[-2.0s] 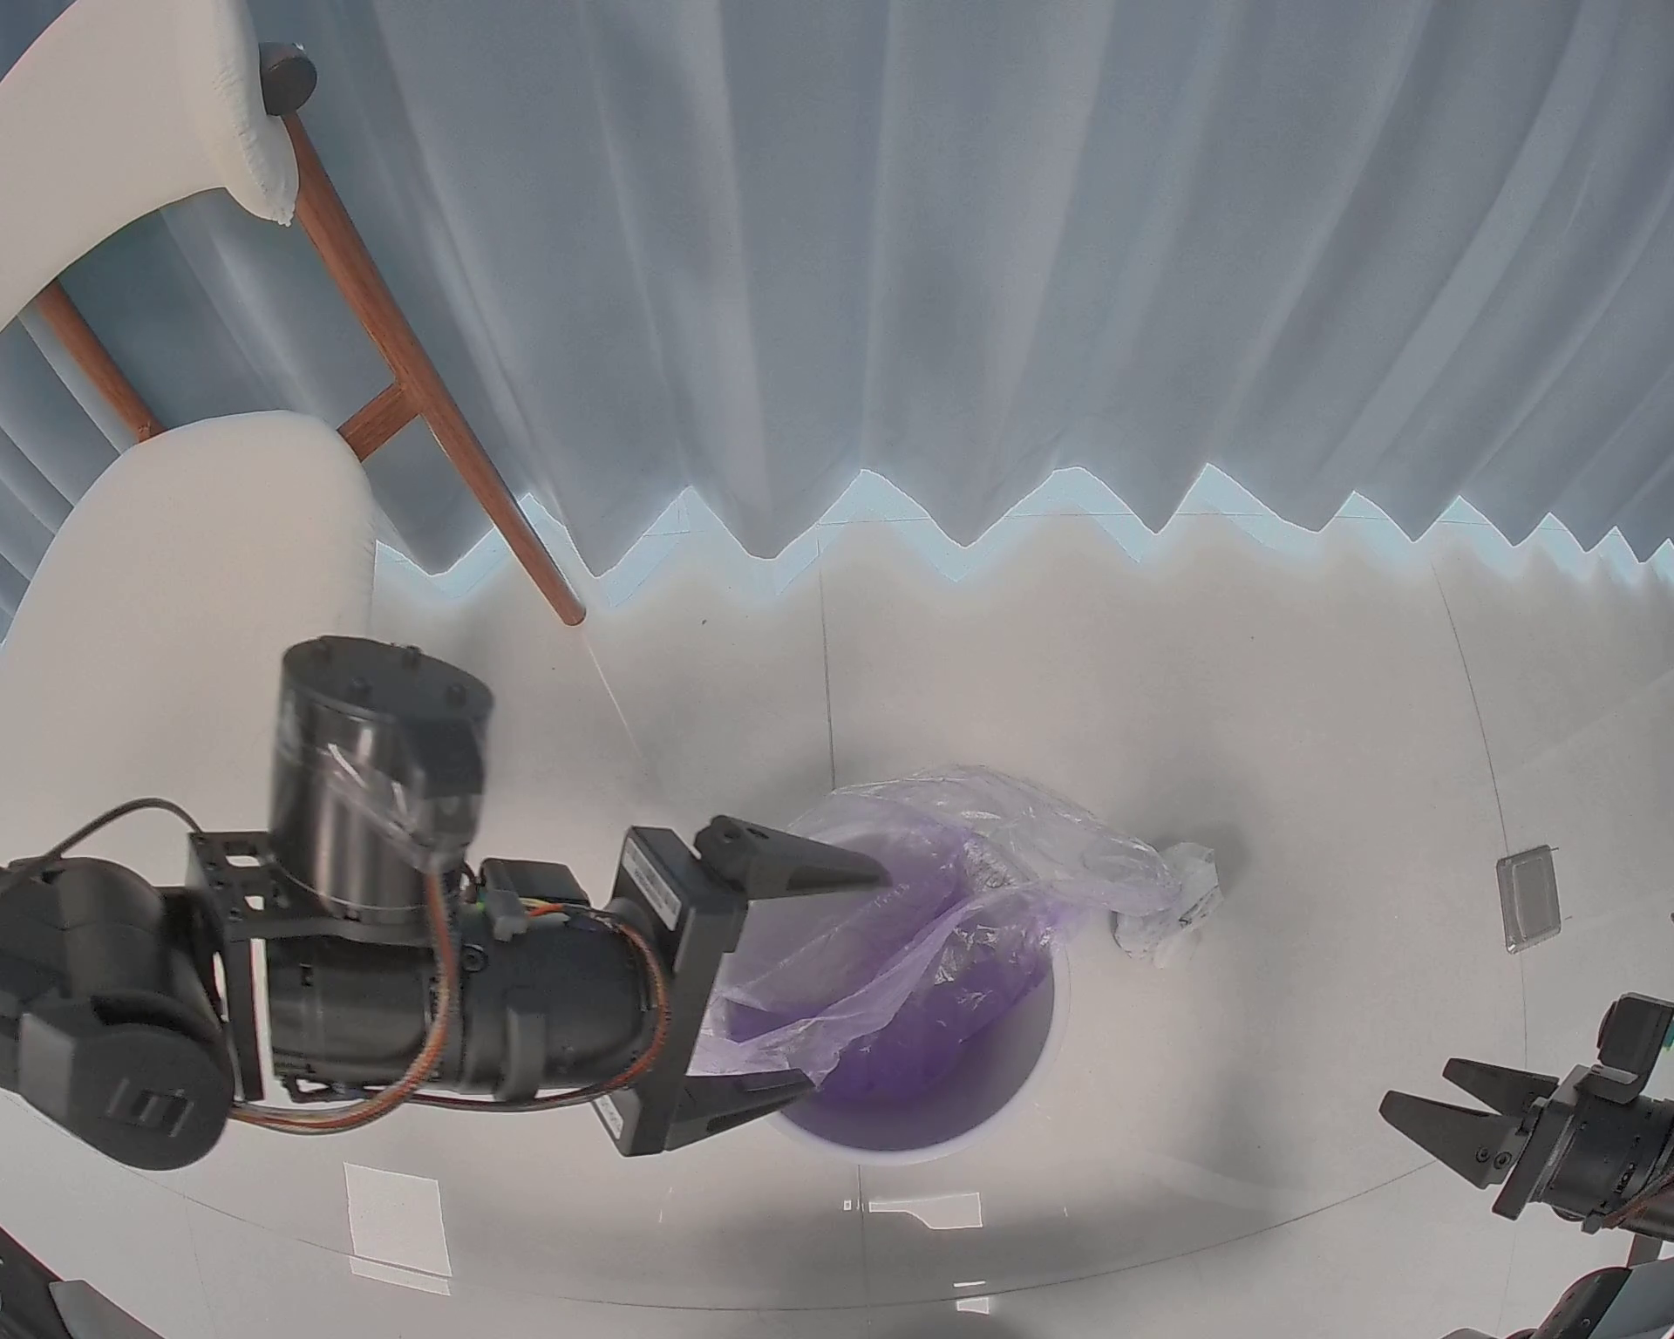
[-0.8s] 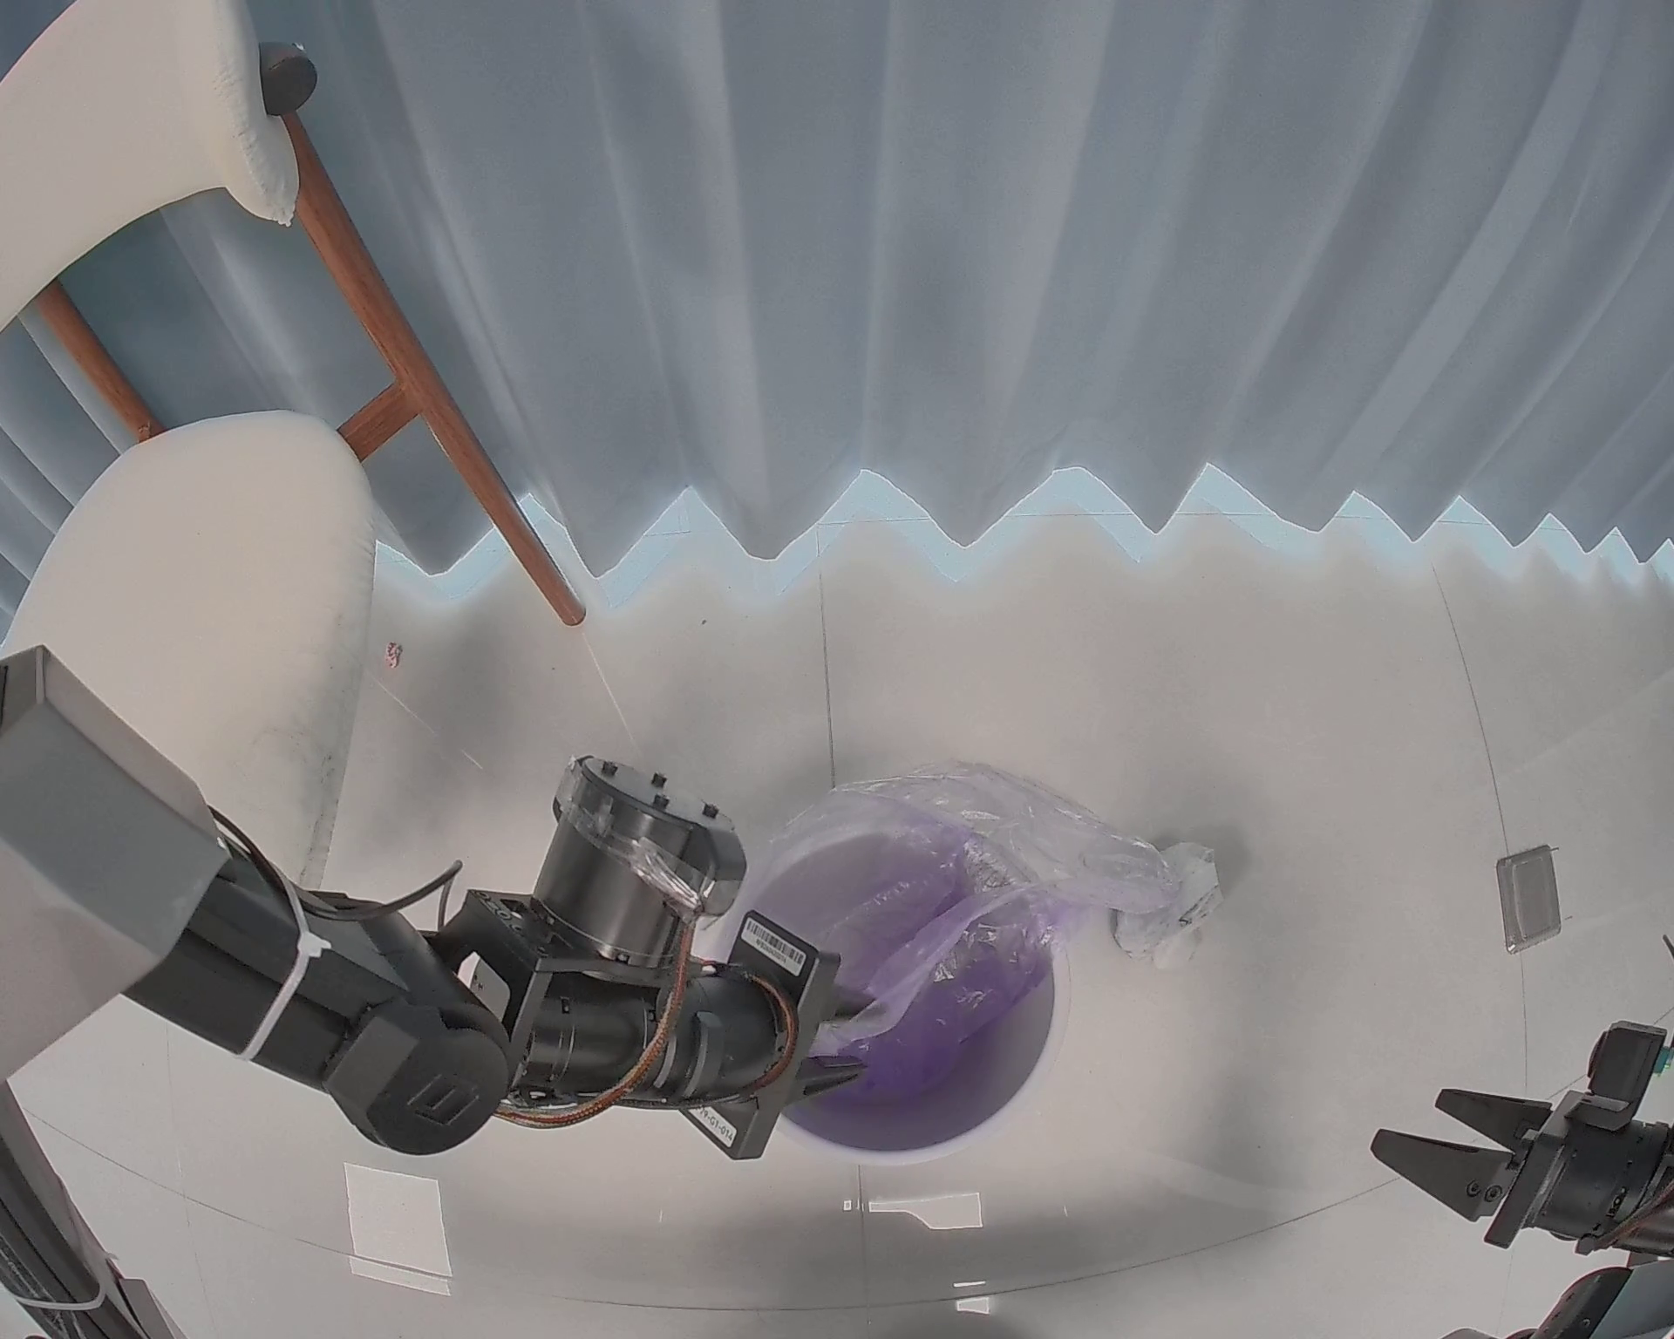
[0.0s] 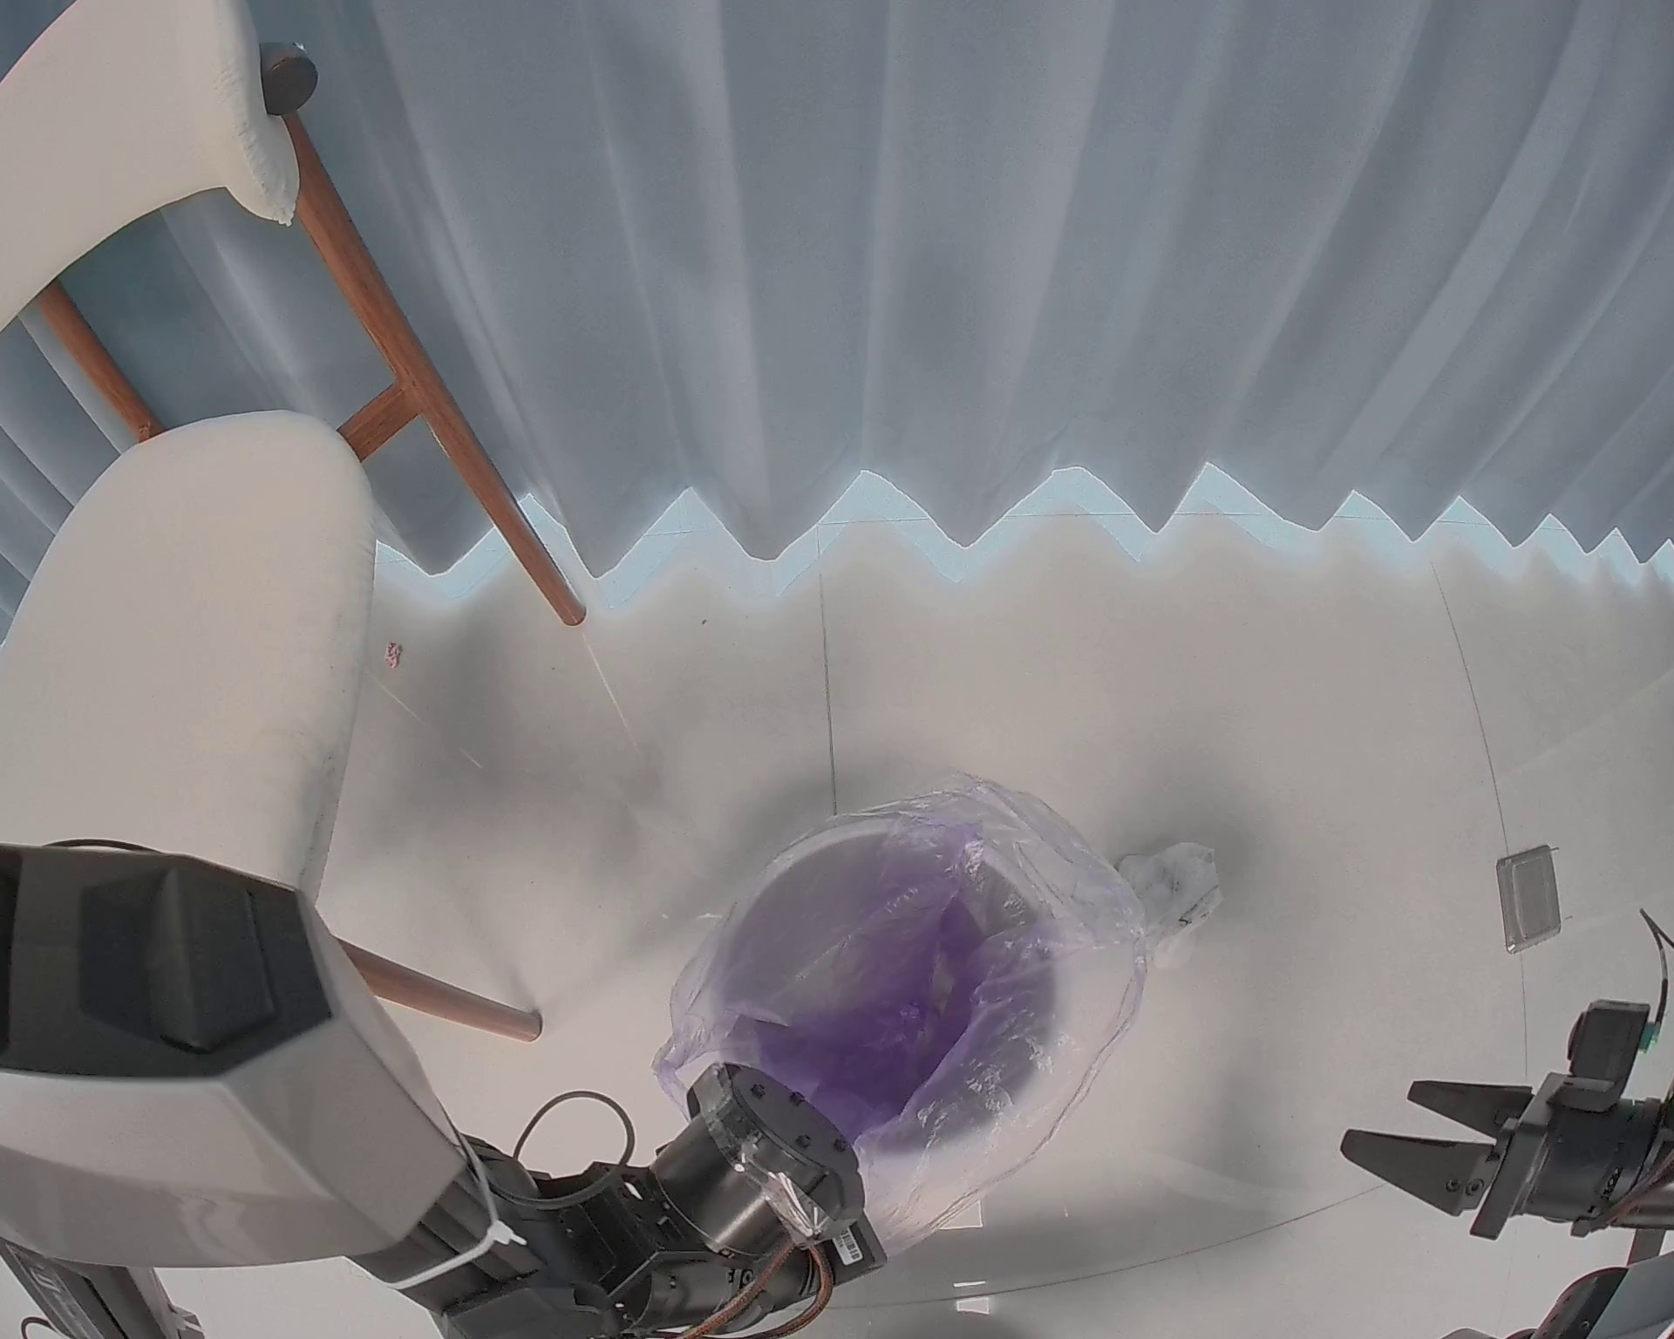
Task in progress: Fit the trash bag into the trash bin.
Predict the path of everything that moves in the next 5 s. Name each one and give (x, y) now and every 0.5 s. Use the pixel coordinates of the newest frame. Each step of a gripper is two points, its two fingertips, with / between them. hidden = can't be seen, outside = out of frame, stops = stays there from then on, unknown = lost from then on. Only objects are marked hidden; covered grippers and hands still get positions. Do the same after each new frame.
robot's left gripper: (853, 1247)/(859, 1244) (865, 1249)/(872, 1247) (875, 1259)/(881, 1257) (880, 1274)/(887, 1272) (855, 1288)/(862, 1287) (771, 1304)/(906, 1285) (646, 1252)/(780, 1218) (707, 1126)/(745, 1111) (612, 1143)/(617, 1140) (659, 1123)/(689, 1110) (717, 1078)/(760, 1058)
robot's right gripper: (1348, 1155)/(1411, 1107) (1180, 1094)/(1272, 1062) (1048, 1046)/(1145, 1032) (1075, 1037)/(1084, 1036) (1092, 1053)/(1097, 1053) (1093, 1069)/(1099, 1068) (1103, 1066)/(1109, 1065) (1108, 1054)/(1114, 1053) (1132, 1032)/(1137, 1032) stops

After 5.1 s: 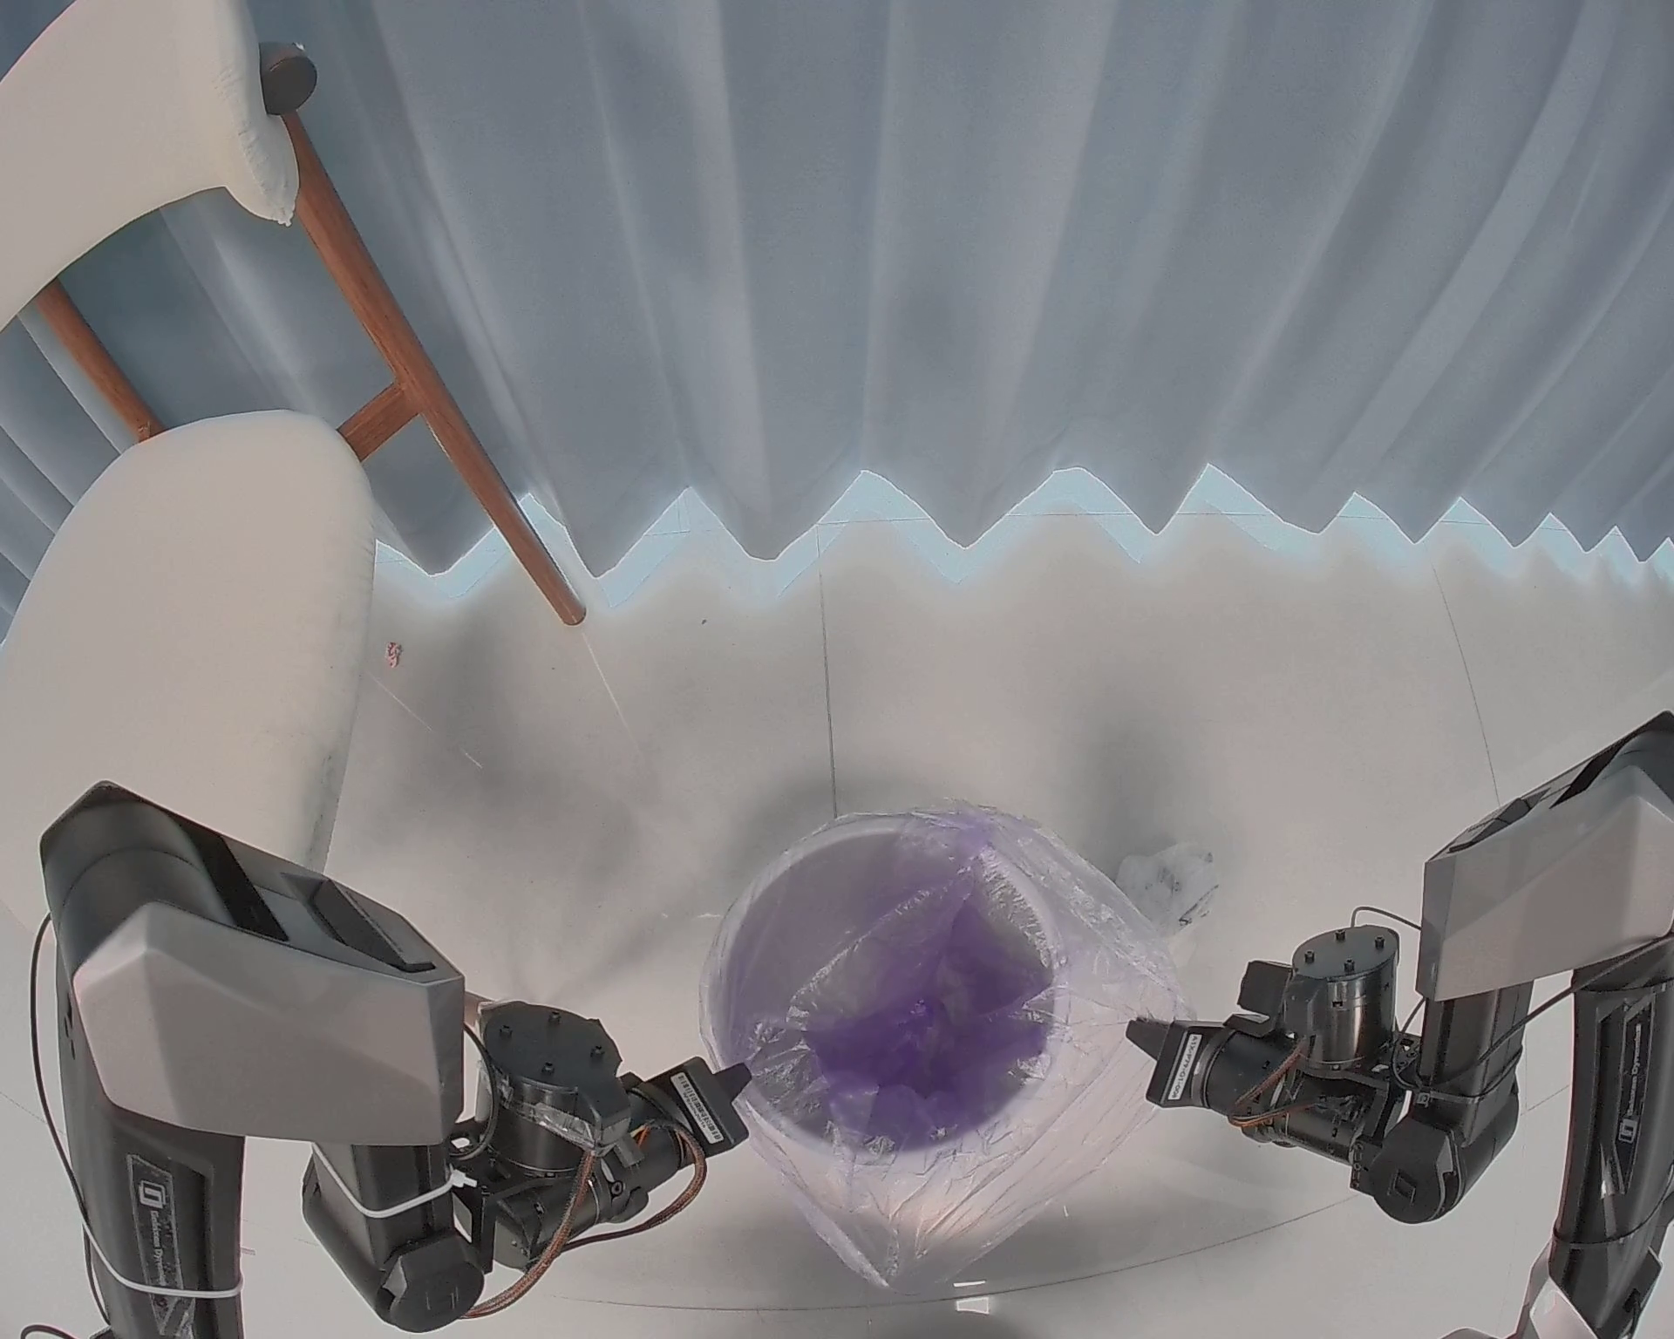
purple translucent trash bag: (926, 1023) (908, 1015) (902, 1002) (902, 1007) (901, 997) stops
robot's left gripper: (731, 1074)/(743, 1068) (657, 1088)/(661, 1086) (693, 1113)/(698, 1112) (672, 1130)/(678, 1130) (672, 1086)/(677, 1086) (637, 1093)/(716, 1093) (604, 1055)/(737, 1055) (520, 939)/(633, 964) (401, 849)/(497, 902) (334, 863)/(437, 962) (318, 855)/(418, 948)
robot's right gripper: (1132, 1039)/(1137, 1039) (1132, 1043)/(1137, 1044) (1115, 1030)/(1120, 1031) (1130, 1046)/(1136, 1046) (1136, 983)/(1141, 984) (1105, 989)/(1191, 997) (1101, 976)/(1190, 943) (1015, 902)/(1100, 824) (973, 900)/(1057, 822) (964, 903)/(1039, 836) (1003, 825)/(1008, 822)

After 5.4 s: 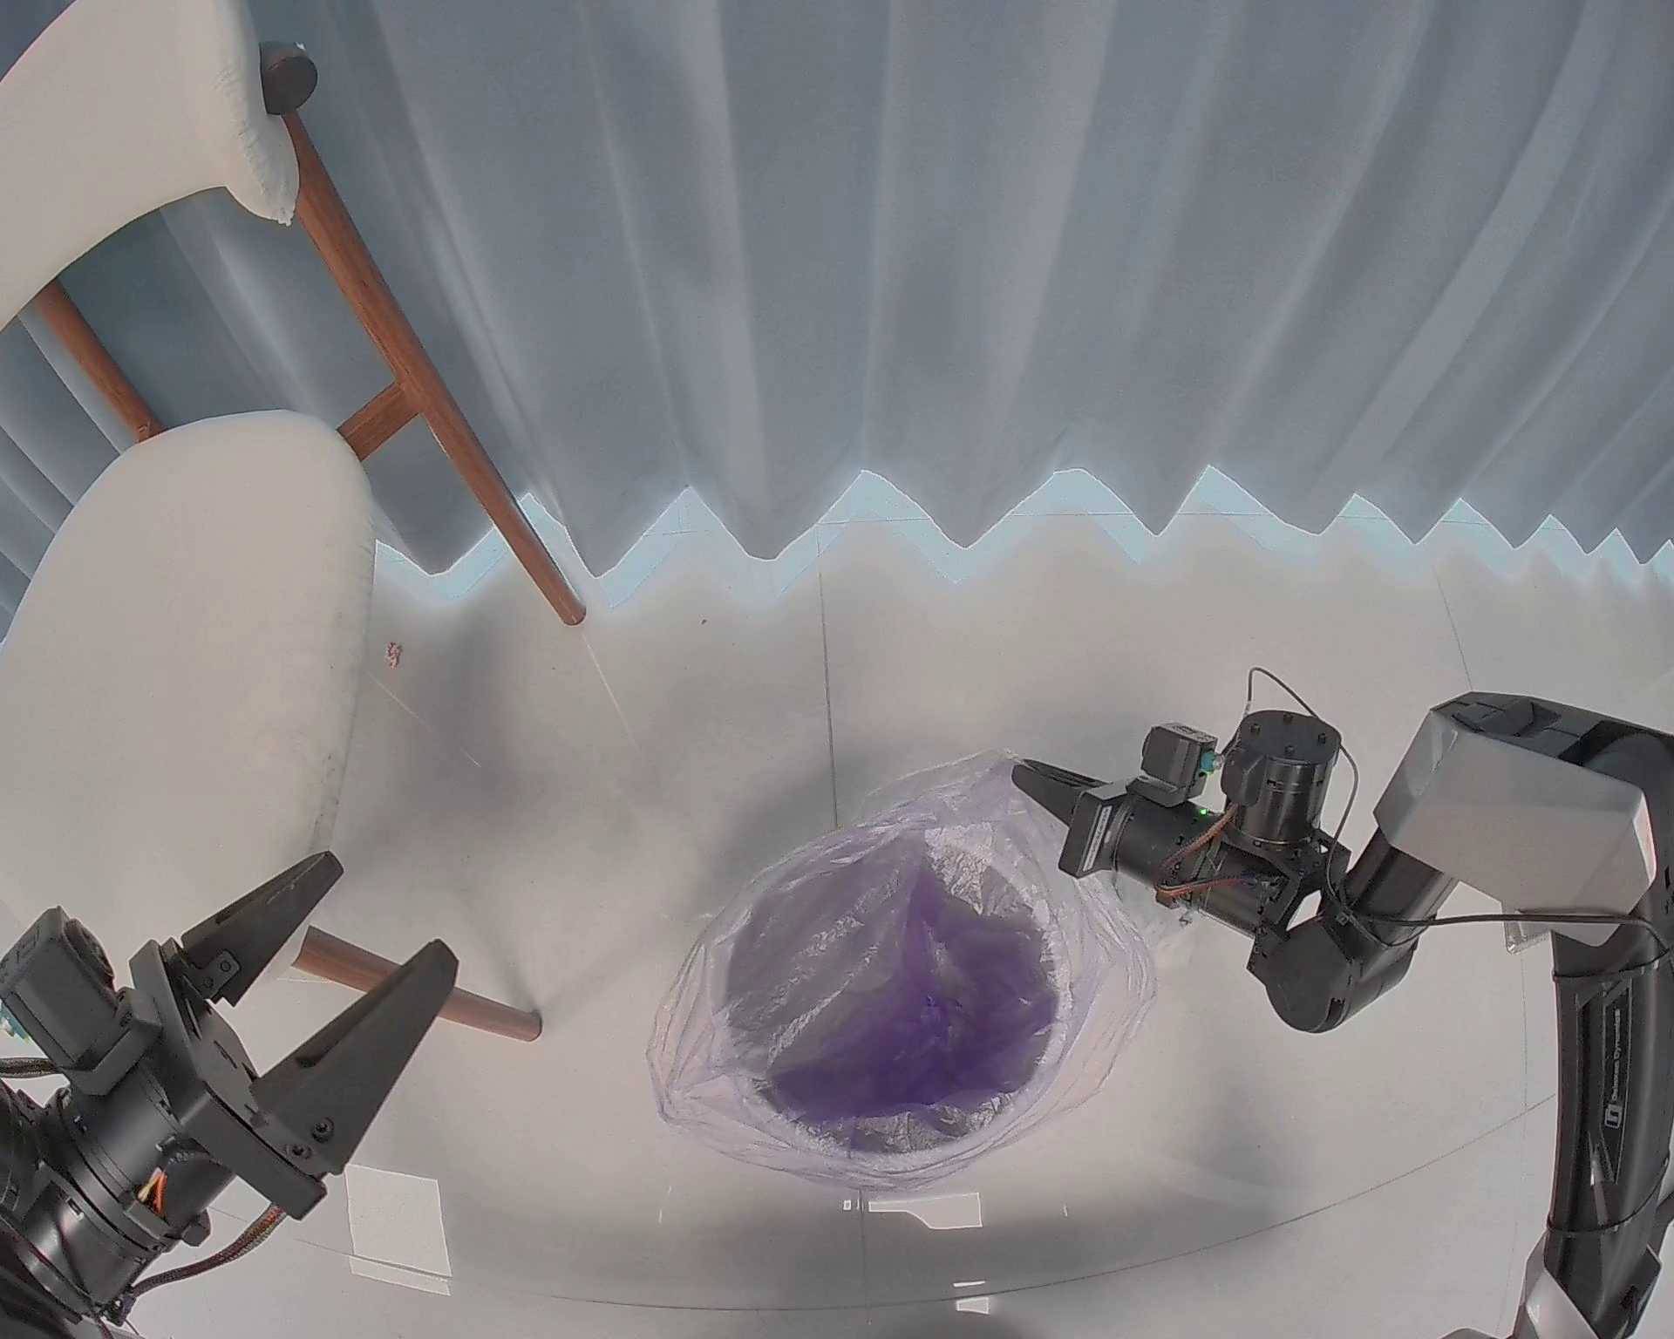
robot's left gripper: (325, 861)/(429, 954) (332, 866)/(440, 959) (336, 868)/(444, 960) (342, 878)/(453, 970) (340, 879)/(451, 967) (356, 891)/(457, 979) (526, 986)/(591, 1044) (708, 821)/(833, 838) (785, 763)/(900, 817) (778, 800)/(893, 846) (829, 834)/(835, 836)
robot's right gripper: (1018, 782)/(1023, 781) (1003, 790)/(1007, 791) (984, 785)/(987, 790) (1000, 816)/(1003, 821) (999, 821)/(1015, 852) (1074, 750)/(1100, 848) (1218, 799)/(1252, 890) (1325, 828)/(1343, 914) (1377, 885)/(1383, 961) (1382, 893)/(1385, 968) (1381, 902)/(1384, 975)

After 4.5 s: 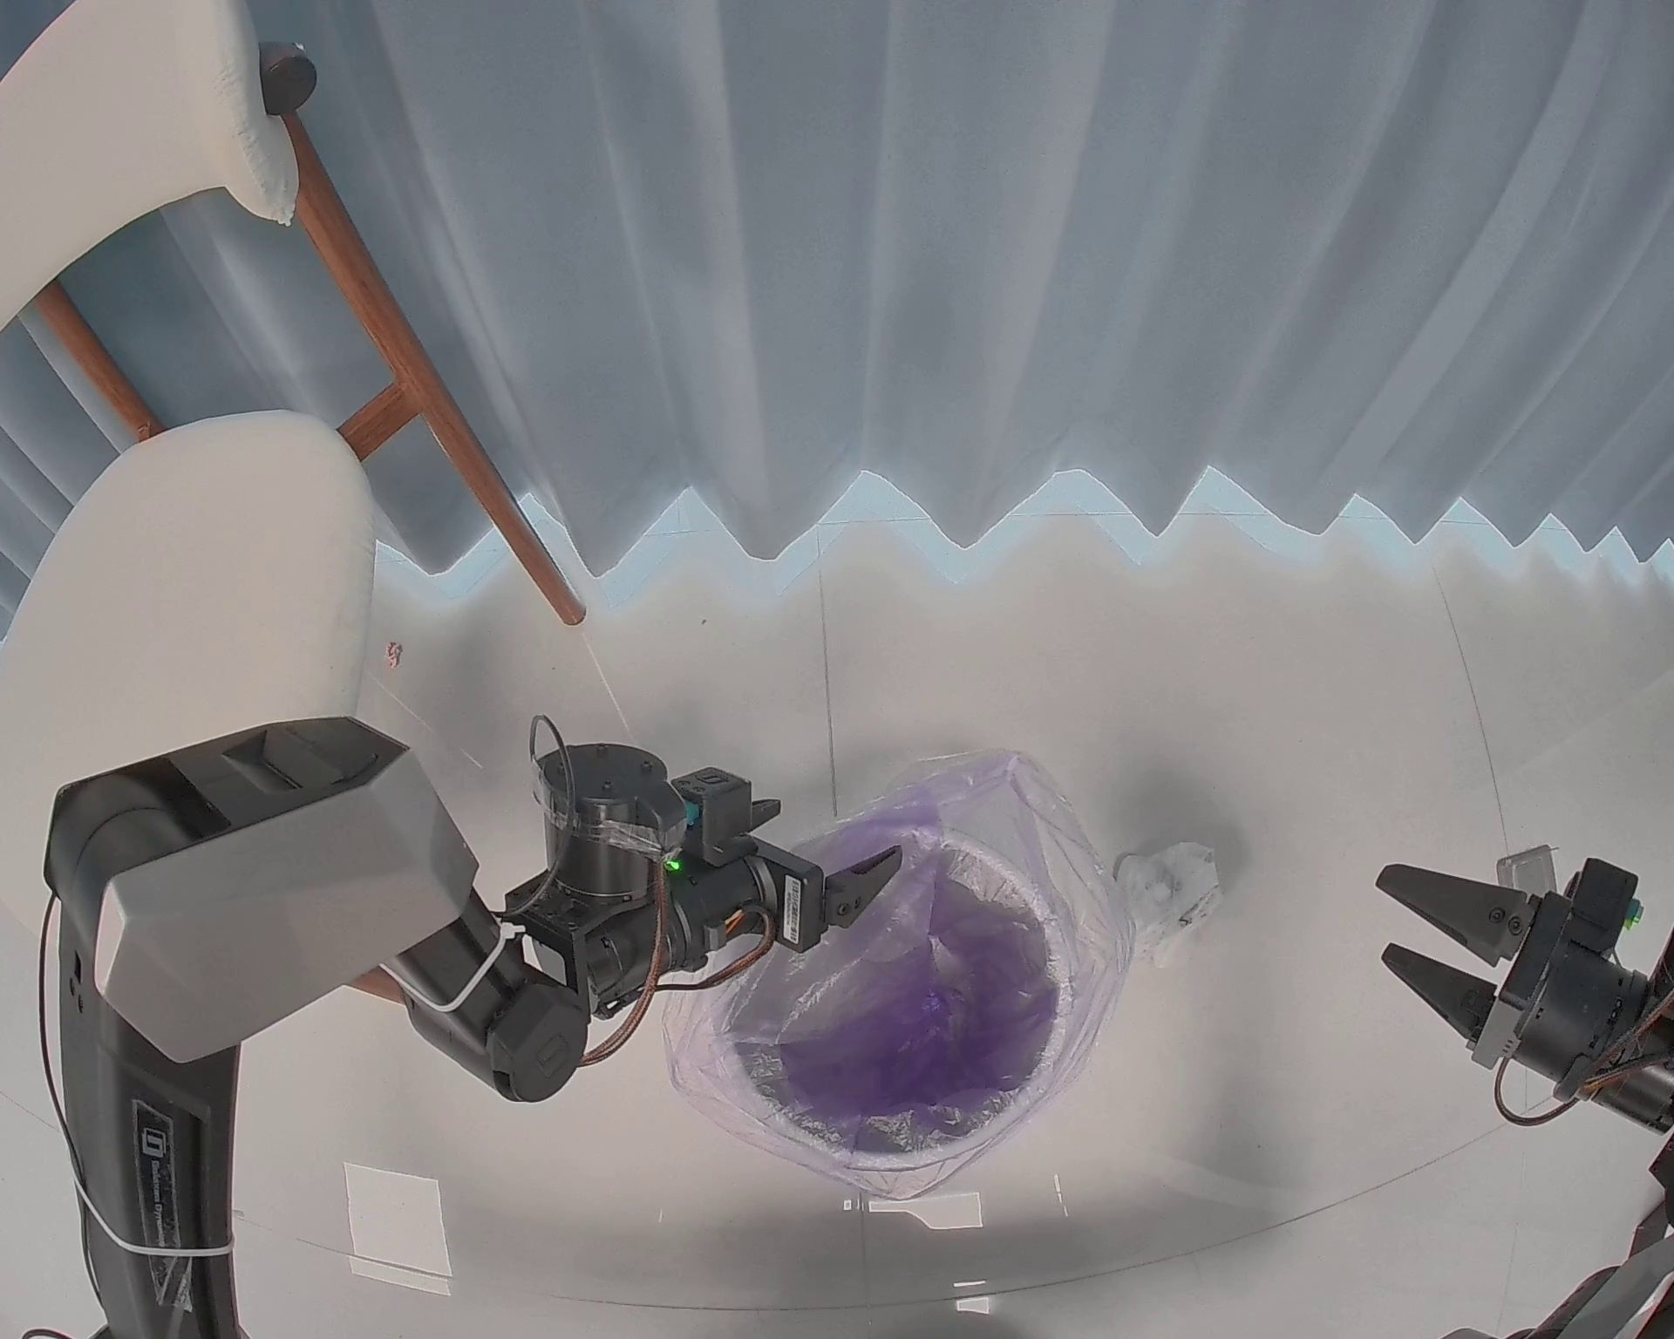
robot's left gripper: (778, 800)/(893, 846) (829, 834)/(835, 836) (784, 790)/(789, 791) (789, 782)/(794, 783) (742, 780)/(846, 803) (777, 827)/(864, 851) (785, 824)/(790, 825) (747, 831)/(752, 831) (744, 835)/(748, 834) (734, 841)/(737, 838) (728, 868)/(731, 865)
robot's right gripper: (1382, 893)/(1385, 968) (1381, 902)/(1384, 975) (1378, 909)/(1383, 982) (1377, 916)/(1383, 988) (1375, 929)/(1381, 1000) (1374, 931)/(1380, 1003) (1370, 940)/(1378, 1011) stops

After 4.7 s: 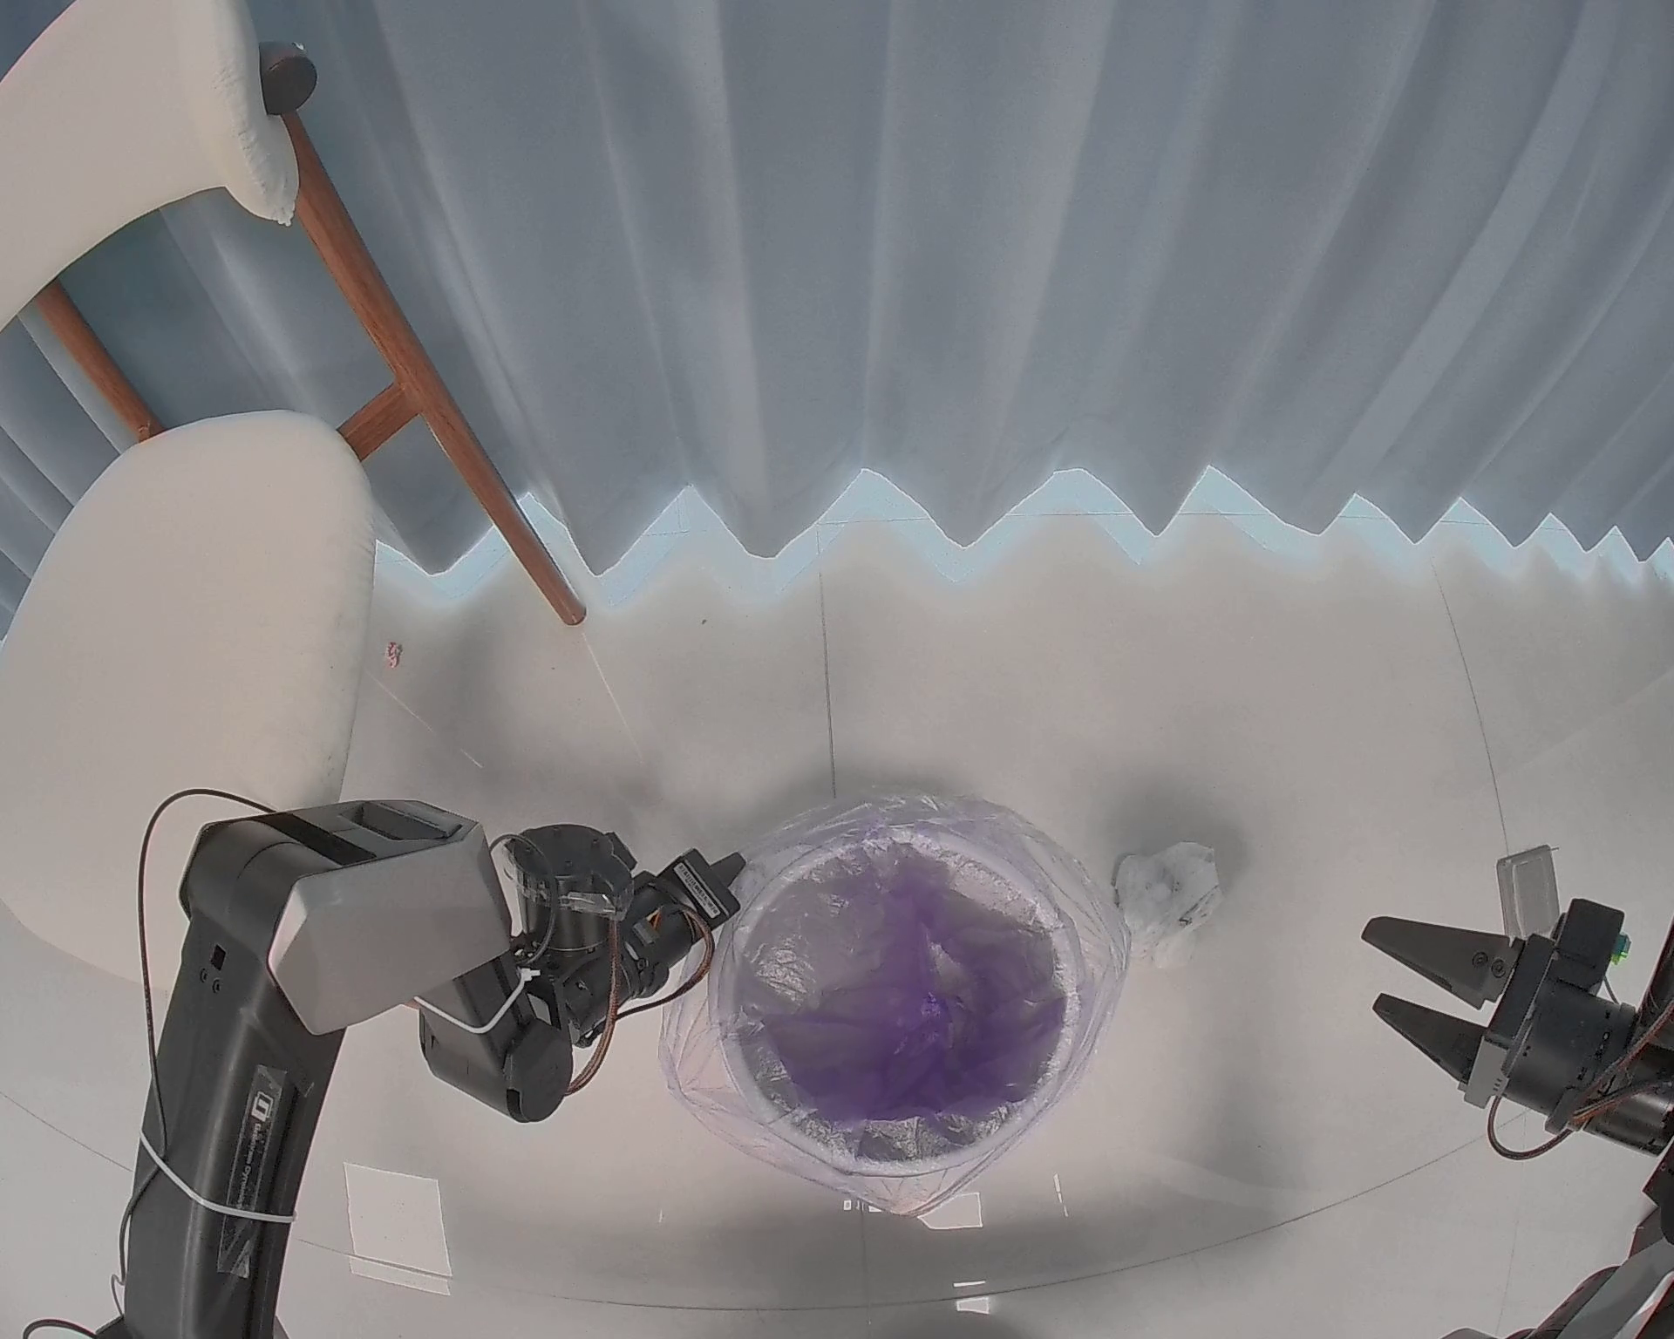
purple translucent trash bag: (895, 999) (895, 1005) (892, 1005) (892, 1004) (888, 970) (881, 858) (879, 797) stops
round white trash bin: (897, 996) (897, 996) (897, 996) (897, 996) (896, 962) (891, 850) (887, 786) stops
robot's left gripper: (735, 856)/(739, 853) (728, 872)/(731, 870) (688, 884)/(737, 843) (676, 803)/(740, 729) (623, 899)/(683, 808) (622, 1041)/(693, 966) (661, 1017)/(735, 942) (653, 981)/(717, 904) (670, 939)/(729, 863) (671, 951)/(745, 891) (655, 954)/(746, 918)
robot's right gripper: (1368, 946)/(1377, 1017) (1367, 946)/(1377, 1018) (1367, 946)/(1376, 1018) (1360, 961)/(1373, 1032) (1354, 980)/(1370, 1050) (1352, 990)/(1370, 1060) (1360, 997)/(1377, 1067) (1364, 996)/(1379, 1065) (1365, 995)/(1380, 1064) (1373, 989)/(1385, 1059) (1332, 971)/(1368, 1031)

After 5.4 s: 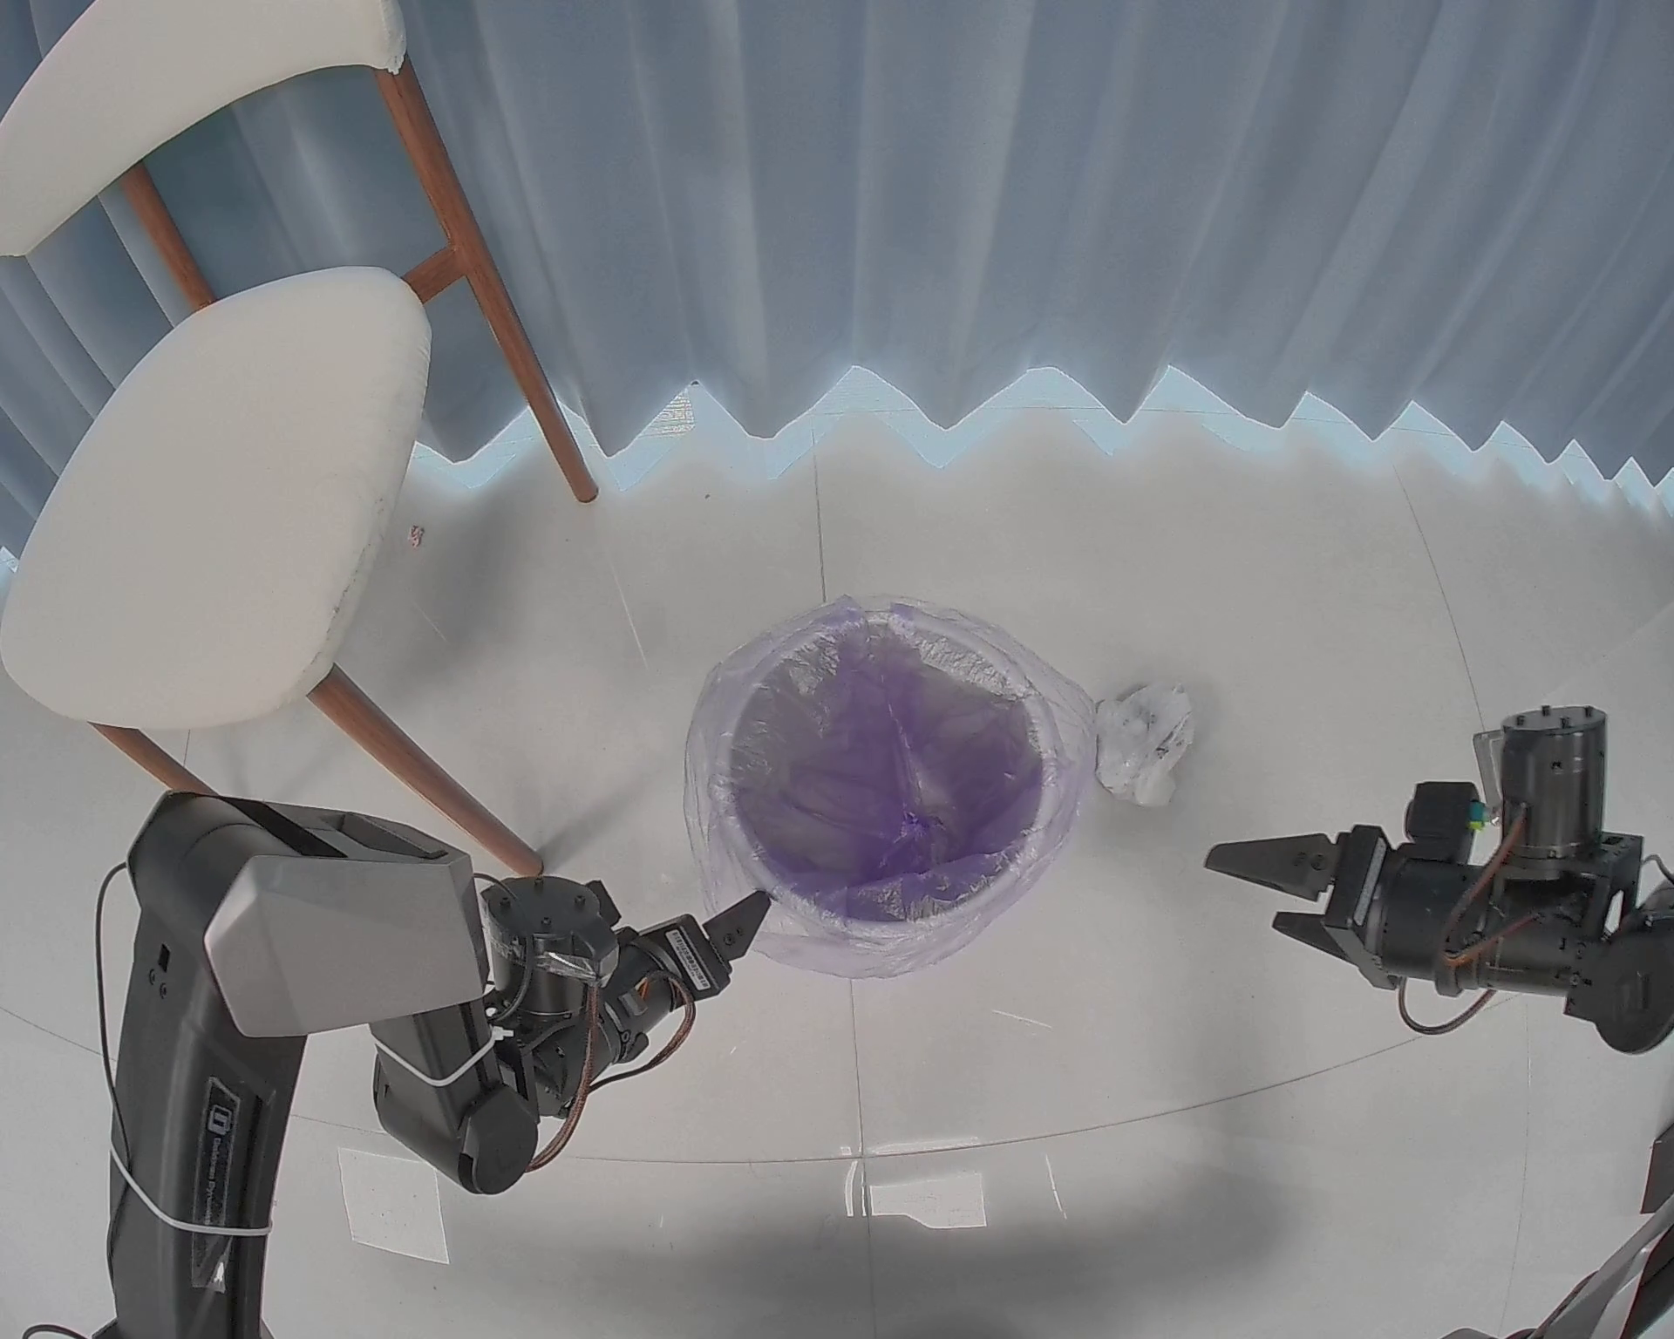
robot's left gripper: (666, 928)/(760, 893) (674, 952)/(777, 920) (636, 958)/(739, 920) (609, 952)/(713, 911) (612, 956)/(715, 915) (609, 957)/(712, 916) (581, 936)/(683, 891) (503, 899)/(597, 844) (463, 894)/(554, 837) (427, 911)/(514, 855) (397, 911)/(472, 841)
robot's right gripper: (1211, 872)/(1276, 933) (1078, 869)/(1165, 919) (1051, 828)/(1137, 877) (1086, 815)/(1168, 863) (1082, 790)/(1164, 840) (1075, 814)/(1157, 860) (1048, 821)/(1133, 853) (1031, 822)/(1119, 841) (1059, 884)/(1148, 907) (1150, 911)/(1245, 941) (1321, 924)/(1403, 951)

